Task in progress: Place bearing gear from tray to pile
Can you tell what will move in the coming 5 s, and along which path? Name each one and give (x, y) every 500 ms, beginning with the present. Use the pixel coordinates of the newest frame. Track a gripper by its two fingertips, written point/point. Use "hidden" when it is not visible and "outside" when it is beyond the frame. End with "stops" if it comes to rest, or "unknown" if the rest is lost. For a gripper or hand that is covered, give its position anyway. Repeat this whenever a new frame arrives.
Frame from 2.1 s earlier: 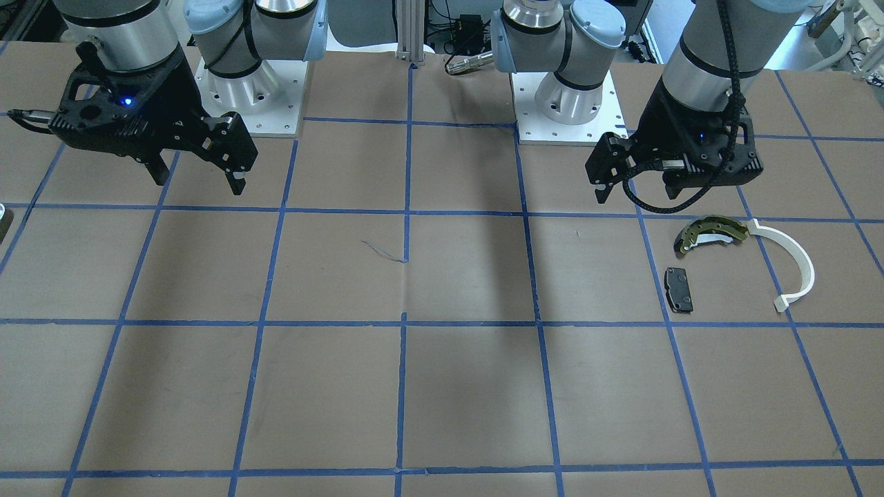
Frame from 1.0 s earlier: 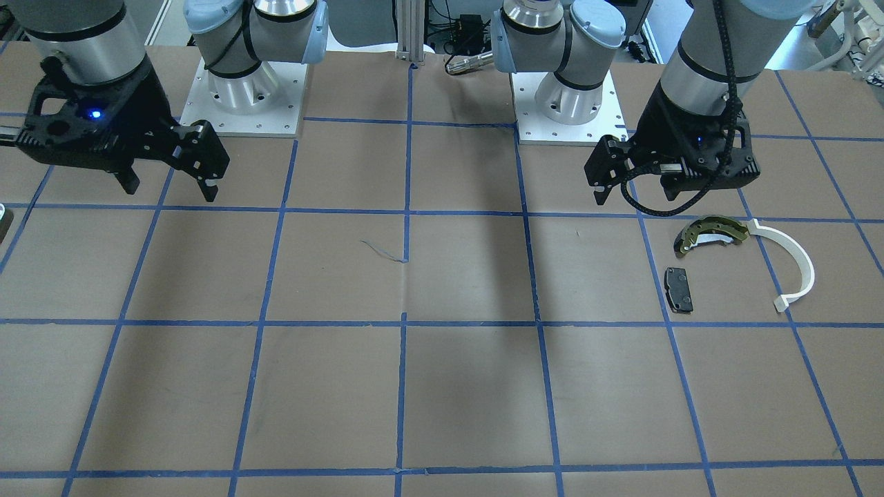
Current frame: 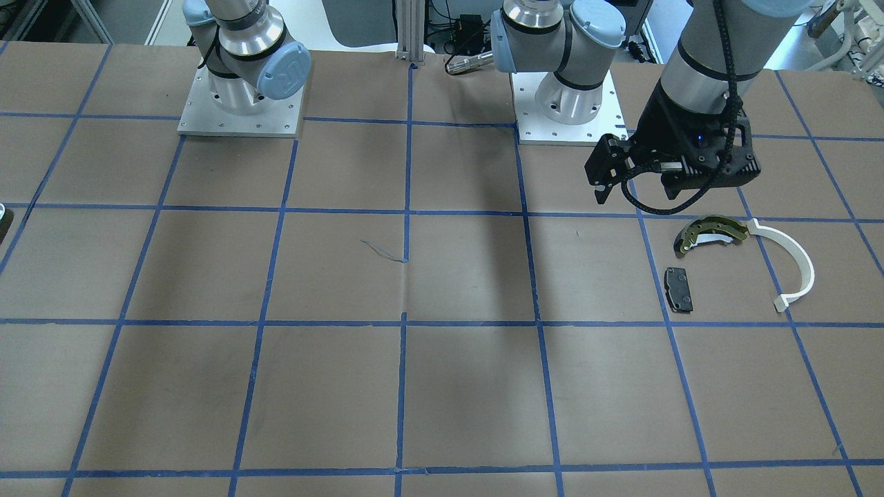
robot's left gripper: (664, 197)/(600, 201) (659, 198)/(597, 202) (665, 205)/(601, 209) (666, 205)/(603, 210) (666, 206)/(602, 210) (666, 206)/(602, 211) (666, 206)/(602, 211) (668, 206)/(605, 211) (669, 206)/(605, 211) (671, 213)/(606, 218) (661, 215)/(597, 219)
robot's right gripper: outside outside outside outside outside outside outside outside (113, 310)/(99, 321) (292, 311)/(279, 320) (404, 315)/(393, 322)

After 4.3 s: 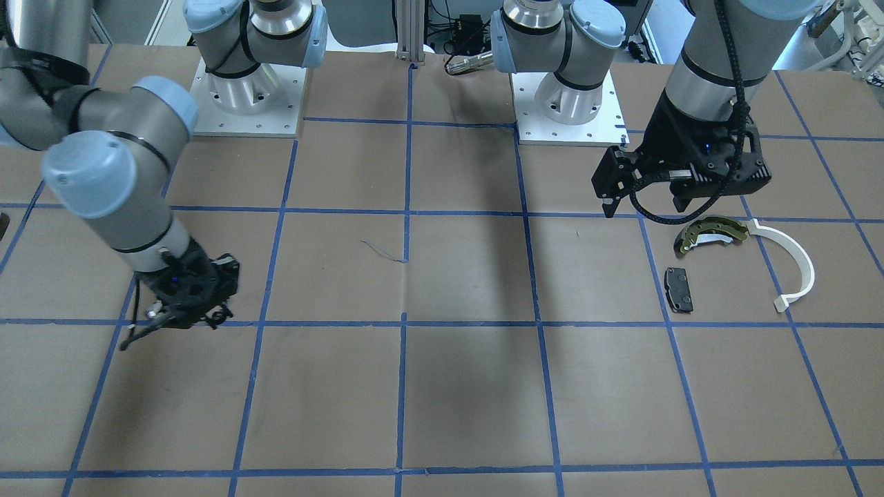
robot's left gripper: (671, 209)/(607, 214) (663, 217)/(600, 221) (657, 210)/(594, 213) (619, 227)/(560, 228) (563, 262)/(504, 261) (504, 299)/(449, 295) (473, 326)/(420, 319) (448, 334)/(398, 326) (439, 339)/(397, 332) (436, 335)/(403, 329) (434, 333)/(407, 328)
robot's right gripper: (224, 314)/(211, 323) (371, 313)/(359, 321) (421, 316)/(409, 324) (404, 316)/(361, 339) (265, 308)/(207, 326) (78, 294)/(12, 309) outside outside outside outside outside

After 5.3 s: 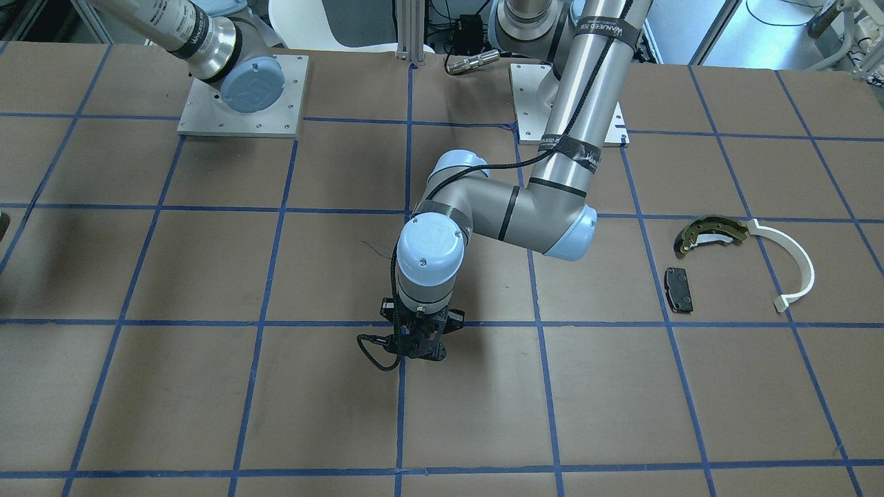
small black bearing gear: hidden hidden hidden hidden hidden hidden (726, 292) (714, 292) (708, 285) (702, 277) hidden
robot's left gripper: (428, 332)/(412, 330) (433, 330)/(420, 328) (543, 342)/(529, 341) (702, 346)/(687, 346) (754, 322)/(741, 323) (741, 304)/(730, 305) (733, 290)/(723, 291) (719, 294)/(709, 295) (715, 285)/(705, 287) (720, 274)/(695, 277) (764, 303)/(717, 309)
robot's right gripper: outside outside outside (193, 338)/(179, 344) (361, 336)/(348, 339) (418, 325)/(405, 326) (423, 332)/(390, 334) (373, 320)/(316, 316) (288, 246)/(224, 236) (247, 193)/(179, 184) (244, 187)/(174, 181)

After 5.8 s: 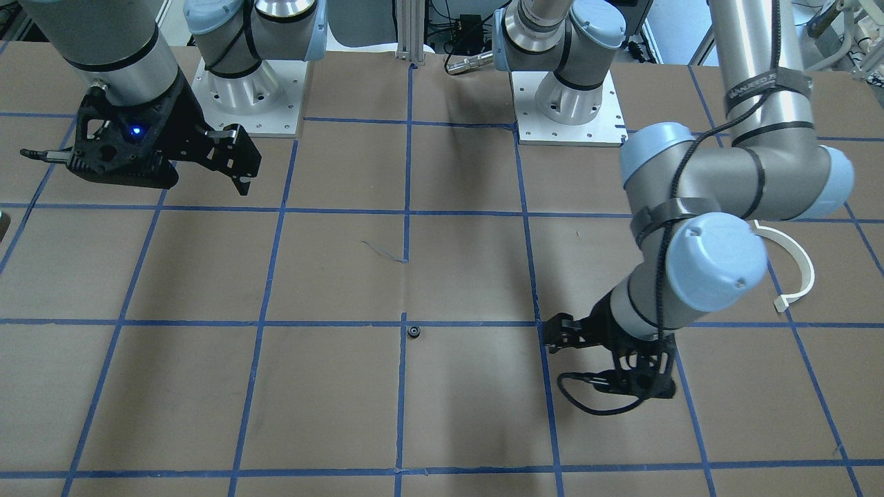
small black bearing gear: (414, 331) (414, 331) hidden hidden hidden hidden hidden hidden hidden hidden (749, 294)
robot's left gripper: (614, 353)/(557, 348) (501, 354)/(447, 347) (454, 344)/(403, 334) (445, 342)/(397, 332) (435, 341)/(399, 333) (425, 339)/(412, 336) (470, 347)/(456, 345) (631, 350)/(616, 349) (751, 332)/(737, 331) (775, 306)/(763, 304) (752, 295)/(741, 294)

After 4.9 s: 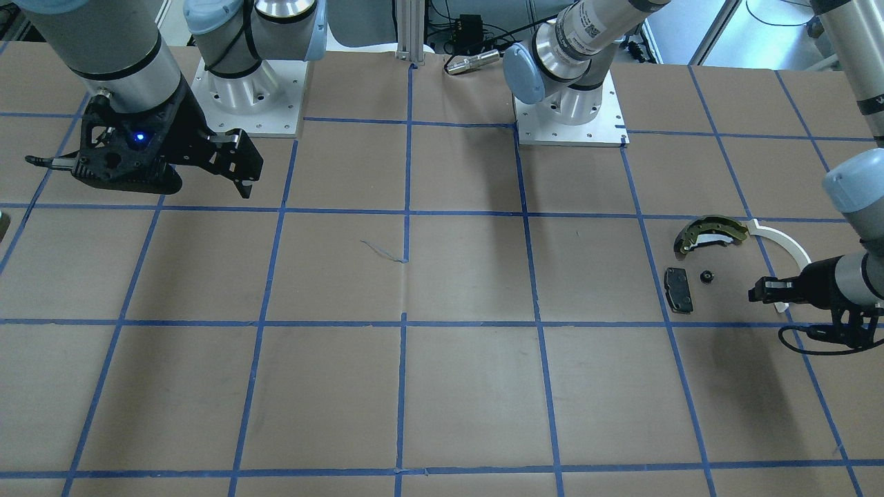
small black bearing gear: (753, 295) (739, 290) (725, 285) (721, 284) (720, 282) (721, 280) (722, 277) (722, 277) (722, 277) hidden (722, 277)
robot's left gripper: (760, 298)/(749, 296) (740, 294)/(729, 292) (730, 289)/(719, 288) (724, 285)/(714, 283) (727, 285)/(716, 283) (732, 281)/(717, 279) (744, 283)/(718, 279) (771, 304)/(724, 302) (730, 309)/(674, 313) (657, 271)/(593, 272) (632, 232)/(567, 231)

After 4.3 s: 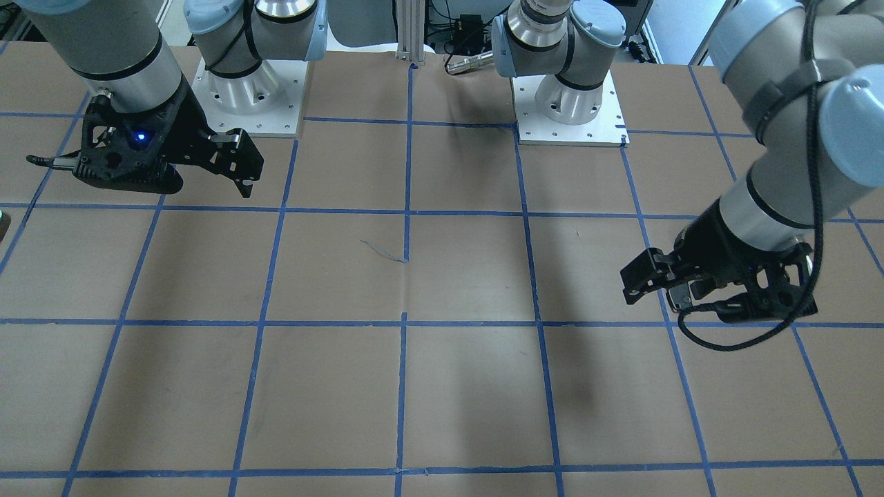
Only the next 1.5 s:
robot's left gripper: (686, 291)/(625, 296) (633, 245)/(568, 245) (639, 219)/(573, 219) (640, 209)/(576, 209)

